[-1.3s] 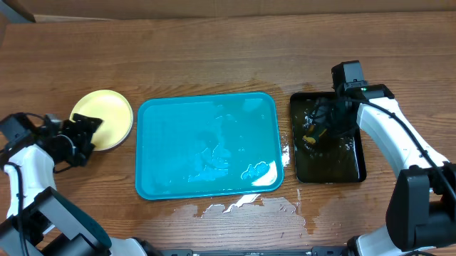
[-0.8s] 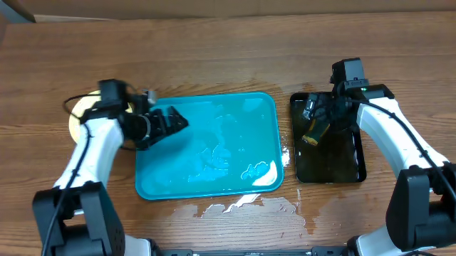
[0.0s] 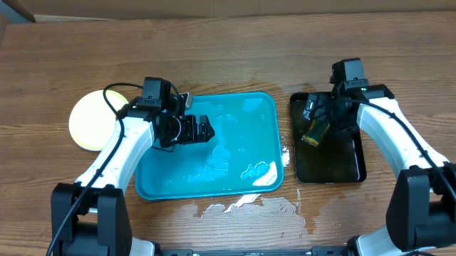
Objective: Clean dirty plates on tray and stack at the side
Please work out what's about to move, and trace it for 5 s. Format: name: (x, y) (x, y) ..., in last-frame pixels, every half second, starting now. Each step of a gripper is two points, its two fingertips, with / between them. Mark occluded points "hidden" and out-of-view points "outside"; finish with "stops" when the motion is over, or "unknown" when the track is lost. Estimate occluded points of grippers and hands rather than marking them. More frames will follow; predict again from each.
robot's left gripper: (185, 138)/(213, 133) (184, 138)/(213, 133) (184, 138)/(212, 133) (184, 138)/(212, 133) (184, 138)/(212, 133) (184, 138)/(212, 133) (184, 138)/(212, 133) (184, 137)/(212, 133) (146, 111)/(185, 113) (104, 120)/(153, 122) (112, 134)/(155, 137)
robot's right gripper: (309, 112)/(340, 123) (351, 89)/(390, 101) (427, 155)/outside (378, 137)/(422, 134) (346, 138)/(382, 140) (341, 142)/(376, 145) stops

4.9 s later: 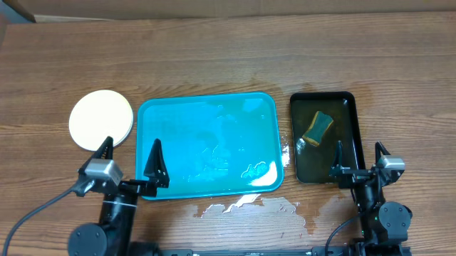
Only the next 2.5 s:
robot's left gripper: (113, 136)/(156, 138) (123, 138)/(161, 142) (138, 151)/(171, 149) stops

